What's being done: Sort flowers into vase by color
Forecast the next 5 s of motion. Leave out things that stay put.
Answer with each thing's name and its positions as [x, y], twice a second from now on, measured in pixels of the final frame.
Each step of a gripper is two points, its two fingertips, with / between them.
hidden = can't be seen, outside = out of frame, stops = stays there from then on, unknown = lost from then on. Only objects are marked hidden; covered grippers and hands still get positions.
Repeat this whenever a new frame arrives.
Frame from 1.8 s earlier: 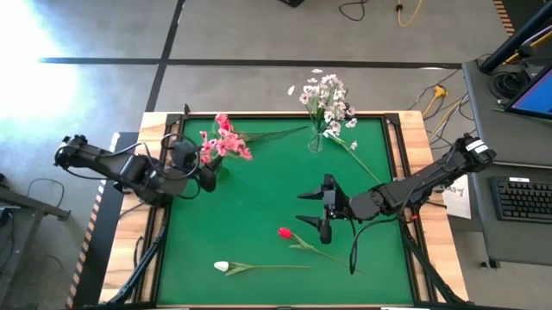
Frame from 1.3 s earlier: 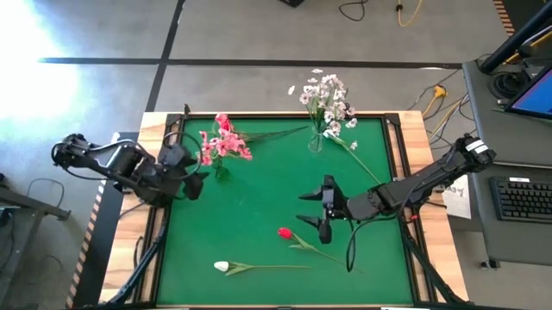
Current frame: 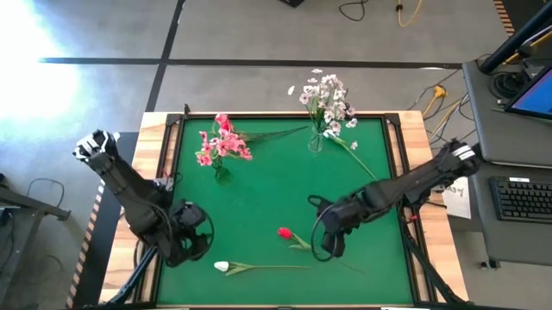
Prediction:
red tulip: [312, 247] [312, 247] [312, 247] [312, 248] [310, 237] [308, 209] [302, 173] [293, 133] [301, 81] [314, 54] [294, 106]
robot's left gripper: [205, 222]/[212, 236] [217, 233]/[221, 249] [220, 229]/[224, 246] stops
robot's right gripper: [326, 243]/[330, 231] [333, 258]/[335, 244] [316, 258]/[317, 245] [315, 251]/[315, 250] [312, 238]/[312, 238] [300, 211]/[300, 211] [304, 184]/[304, 184] [285, 136]/[285, 136] [296, 83]/[297, 82] [309, 66]/[309, 66] [286, 116]/[286, 116]

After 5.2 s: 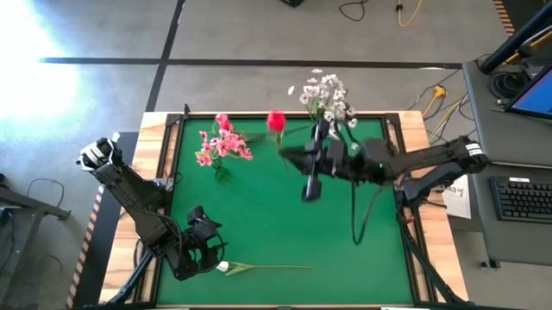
red tulip: [279, 139] [288, 153] [297, 165] [300, 179] [281, 208] [269, 216] [268, 214] [268, 212] [266, 210] [258, 210] [243, 211]
robot's left gripper: [222, 227]/[227, 244] [222, 227]/[227, 244] [224, 227]/[228, 243] [231, 230]/[234, 248] [248, 216]/[254, 237] [259, 205]/[265, 227] [268, 202]/[271, 225] [271, 206]/[273, 216] [272, 211]/[272, 211] [264, 211]/[264, 211] [245, 206]/[245, 206]
robot's right gripper: [280, 149]/[280, 149] [284, 163]/[284, 162] [296, 174]/[296, 173] [293, 192]/[293, 192] [277, 214]/[277, 213] [270, 220]/[270, 219] [270, 218]/[270, 217] [270, 217]/[270, 217] [269, 216]/[269, 215] [275, 223]/[273, 208] [290, 220]/[287, 203]

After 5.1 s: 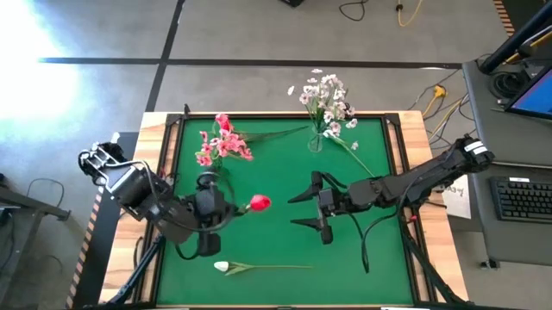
red tulip: [240, 211] [225, 234] [208, 254] [203, 259] [221, 230] [224, 203] [230, 221] [247, 260] [252, 250] [233, 209] [203, 168]
robot's left gripper: [241, 212]/[241, 212] [233, 232]/[233, 232] [210, 261]/[210, 261] [213, 256]/[213, 256] [229, 228]/[229, 228] [213, 181]/[213, 181] [232, 228]/[232, 228] [247, 256]/[247, 256] [262, 252]/[262, 252] [234, 198]/[234, 198] [195, 165]/[195, 165]
robot's right gripper: [291, 220]/[288, 203] [293, 220]/[290, 202] [298, 227]/[293, 210] stops

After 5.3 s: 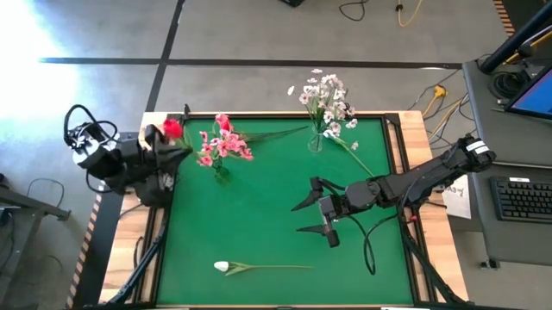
red tulip: [185, 143] [186, 141] [186, 139] [186, 137] [187, 131] [193, 135] [198, 139] [203, 144] [205, 144] [206, 145] [209, 152]
robot's left gripper: [190, 147]/[190, 147] [174, 123]/[174, 123] [172, 119]/[172, 119] [184, 134]/[184, 134] [186, 128]/[186, 128] [193, 132]/[193, 132] [198, 136]/[198, 136] [203, 141]/[203, 141] [203, 140]/[203, 140] [200, 138]/[204, 141] [198, 136]/[210, 145]

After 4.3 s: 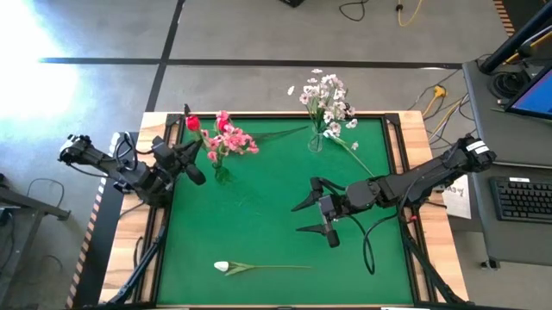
red tulip: [204, 142] [208, 149] [210, 153] stops
robot's left gripper: [201, 139]/[202, 139] [199, 137]/[209, 144] [196, 133]/[209, 144] [193, 125]/[208, 137] [197, 120]/[213, 135] [215, 148]/[228, 168] [227, 194]/[236, 217] [240, 229]/[244, 251] [234, 227]/[239, 247] stops
robot's right gripper: [296, 229]/[292, 212] [297, 229]/[292, 212] [297, 229]/[292, 212] [297, 229]/[292, 212] [297, 229]/[292, 212] [296, 230]/[292, 213] [277, 245]/[274, 229] [264, 266]/[261, 251] [258, 282]/[254, 267] [254, 271]/[251, 257] [255, 265]/[255, 264]

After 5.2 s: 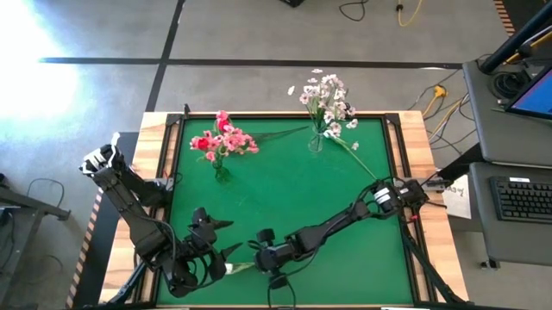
white tulip: [255, 263] [276, 258] [296, 252] [298, 241] [295, 230] [290, 219] [292, 207] [296, 205] [296, 200] [298, 190] [308, 162]
robot's left gripper: [234, 224]/[242, 243] [235, 220]/[243, 240] [240, 210]/[249, 230] [280, 213]/[283, 235] [310, 208]/[311, 227] [307, 210]/[307, 211] [294, 201]/[294, 201] [293, 202]/[293, 202] [293, 201]/[293, 202] [289, 196]/[291, 207] [280, 197]/[283, 210]
robot's right gripper: [258, 265]/[258, 264] [278, 257]/[278, 257] [296, 251]/[296, 251] [298, 240]/[298, 240] [296, 227]/[296, 227] [293, 217]/[293, 216] [294, 205]/[294, 202] [292, 207]/[291, 197] [290, 202]/[290, 201] [291, 190]/[291, 190] [297, 155]/[297, 155]

